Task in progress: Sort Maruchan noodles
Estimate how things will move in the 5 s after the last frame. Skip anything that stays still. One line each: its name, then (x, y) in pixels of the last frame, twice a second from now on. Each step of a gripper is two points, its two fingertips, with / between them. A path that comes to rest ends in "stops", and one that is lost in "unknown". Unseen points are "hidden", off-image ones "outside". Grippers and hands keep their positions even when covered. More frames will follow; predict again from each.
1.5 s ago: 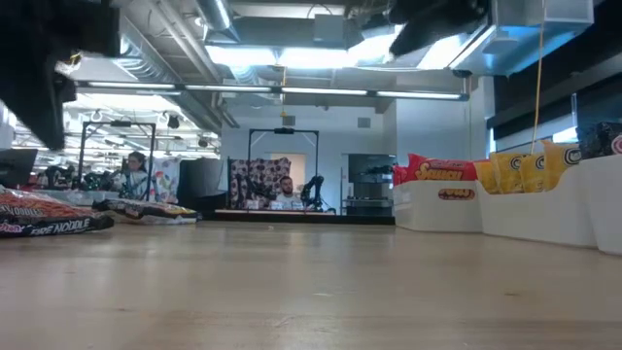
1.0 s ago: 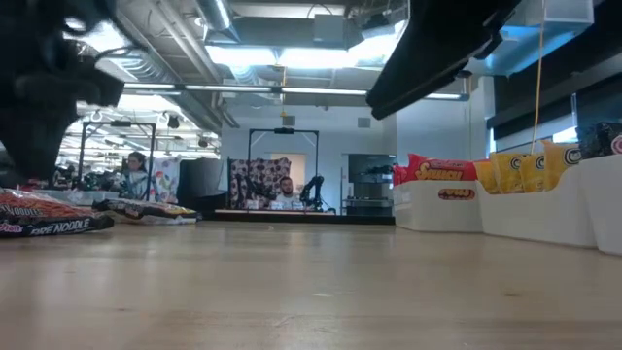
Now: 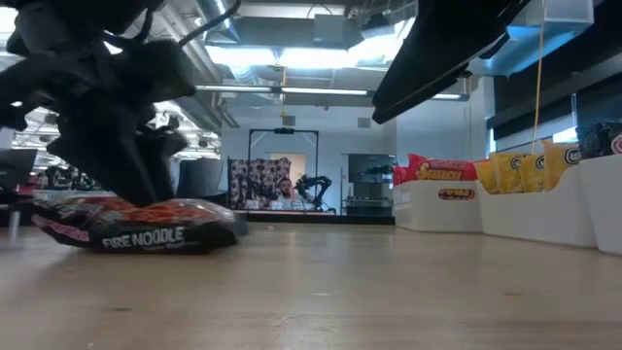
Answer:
black Maruchan Fire Noodle packet: (139, 225) (175, 219) (211, 213) (235, 206) (239, 208) (241, 212) (242, 211) (241, 209) (276, 151) (335, 56) (537, 16)
robot's left gripper: (154, 232)/(132, 234) (224, 175)/(202, 172) (155, 165)/(121, 163) (161, 257)/(133, 276) (164, 255)/(138, 273) (168, 251)/(143, 270) (168, 251)/(144, 269) (170, 249)/(146, 268) (157, 232)/(129, 247) (131, 165)/(89, 166) (144, 162)/(107, 162)
robot's right gripper: (375, 109)/(377, 121) (358, 109)/(365, 122) (287, 117)/(308, 141) (247, 168)/(267, 203) (226, 117)/(243, 169) (215, 155)/(239, 202) (223, 185)/(247, 233) (212, 191)/(231, 230) (210, 190)/(216, 204) (322, 41)/(318, 61) outside

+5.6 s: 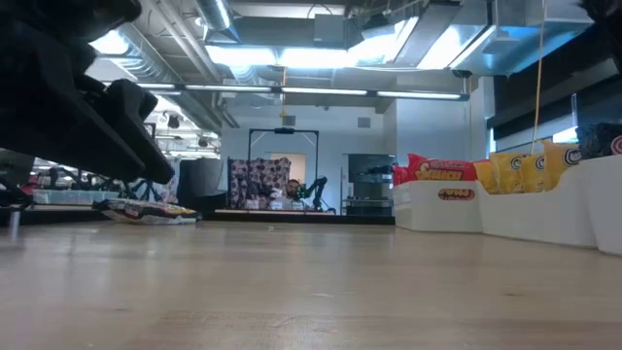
black Maruchan Fire Noodle packet: hidden hidden hidden hidden hidden (617, 102) (617, 131) (615, 149) (618, 160) stops
robot's left gripper: (169, 177)/(140, 177) (196, 175)/(176, 174) (237, 164)/(221, 155) (237, 164)/(220, 155) (237, 164)/(220, 156) (237, 164)/(219, 156) (237, 164)/(219, 156) (236, 164)/(219, 156) (231, 166)/(210, 157) stops

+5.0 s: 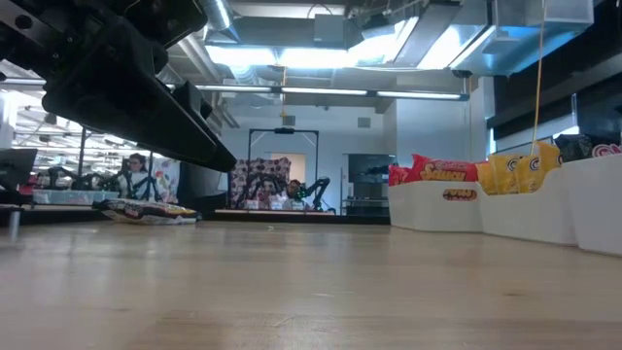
black Maruchan Fire Noodle packet: (148, 211) (148, 211) (148, 211) (148, 211) (148, 211) (158, 211) (188, 217) (204, 225) (192, 231) (194, 232) (207, 231)
robot's left gripper: (232, 166)/(211, 157) (232, 166)/(211, 157) (227, 145)/(208, 133) (181, 143)/(187, 140) (153, 177)/(166, 181) (154, 207)/(167, 212) (195, 214)/(199, 218) (221, 222)/(206, 224) (211, 99)/(180, 81) (138, 214)/(110, 216) (155, 220)/(131, 229)
robot's right gripper: outside outside outside/(618, 30) (511, 38)/(506, 61) (411, 106)/(418, 117) (409, 129)/(415, 135) (404, 129)/(411, 135) (400, 125)/(407, 133) (381, 98)/(391, 116) (306, 132)/(330, 167) (262, 198)/(289, 231)

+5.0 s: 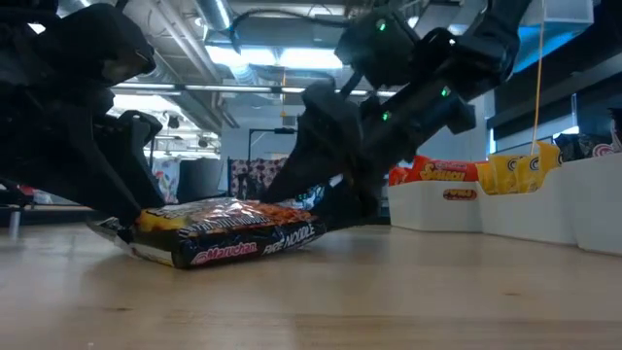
black Maruchan Fire Noodle packet: (208, 231) (212, 225) (214, 225) (213, 230) (205, 229) (220, 213) (228, 204) (247, 189) (296, 121) (324, 39) (319, 14)
robot's left gripper: (155, 220)/(131, 229) (170, 212)/(153, 222) (187, 210)/(172, 219) (115, 188)/(90, 182) (116, 254)/(98, 258) (157, 241)/(140, 247) (189, 211)/(174, 215) (150, 183)/(126, 180) (169, 155)/(152, 145) (234, 92)/(220, 53) (278, 65)/(272, 18)
robot's right gripper: (263, 204)/(290, 235) (257, 197)/(277, 244) (254, 193)/(274, 241) (276, 173)/(298, 229) (250, 198)/(276, 256) (231, 156)/(248, 226) (215, 137)/(230, 200) (228, 169)/(231, 186) (285, 106)/(288, 119) (313, 20)/(316, 32) outside/(303, 5)

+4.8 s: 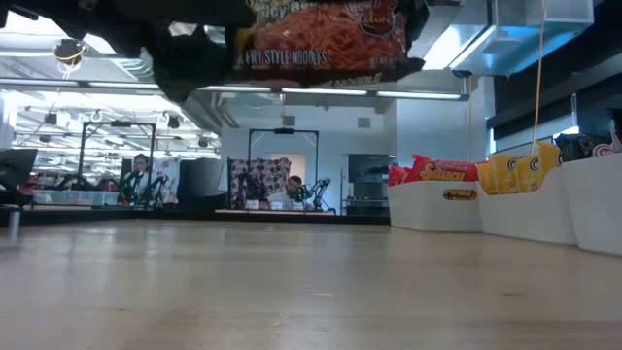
black Maruchan Fire Noodle packet: (322, 17) (315, 9) (312, 2) (313, 0) (305, 23) (296, 67) (300, 81) (302, 81) (301, 85) (335, 75) (455, 17)
robot's left gripper: (261, 72)/(251, 25) (285, 58)/(283, 12) (292, 28)/outside (290, 20)/outside (287, 30)/(282, 8) (270, 76)/(261, 63) (269, 73)/(263, 64) (271, 75)/(266, 66) (270, 78)/(265, 69) (260, 74)/(247, 55) (218, 78)/(190, 60)
robot's right gripper: outside/(308, 13) outside outside outside outside/(319, 26) outside outside/(323, 61) (287, 44)/(301, 99) (282, 76)/(291, 104) (303, 83)/(305, 96) outside/(473, 3)

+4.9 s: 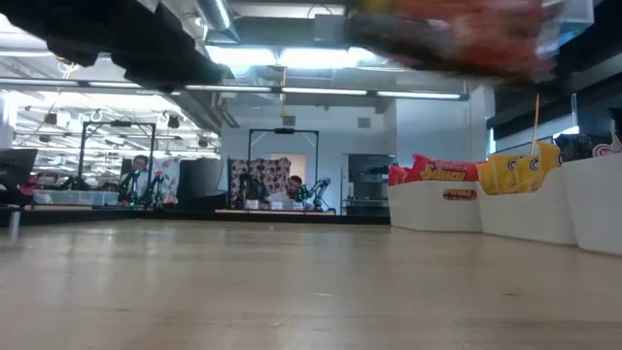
robot's left gripper: (219, 74)/(192, 54) (219, 78)/(191, 59) (220, 76)/(193, 57) (220, 76)/(193, 57) (220, 76)/(193, 57) (220, 76)/(193, 57) (219, 77)/(192, 58) (219, 77)/(192, 57) (218, 76)/(191, 57) (217, 54)/(185, 28) (63, 120)/(6, 94)
robot's right gripper: (441, 2)/(432, 21) outside outside outside outside outside outside outside outside outside/(545, 12) (419, 94)/(417, 96)

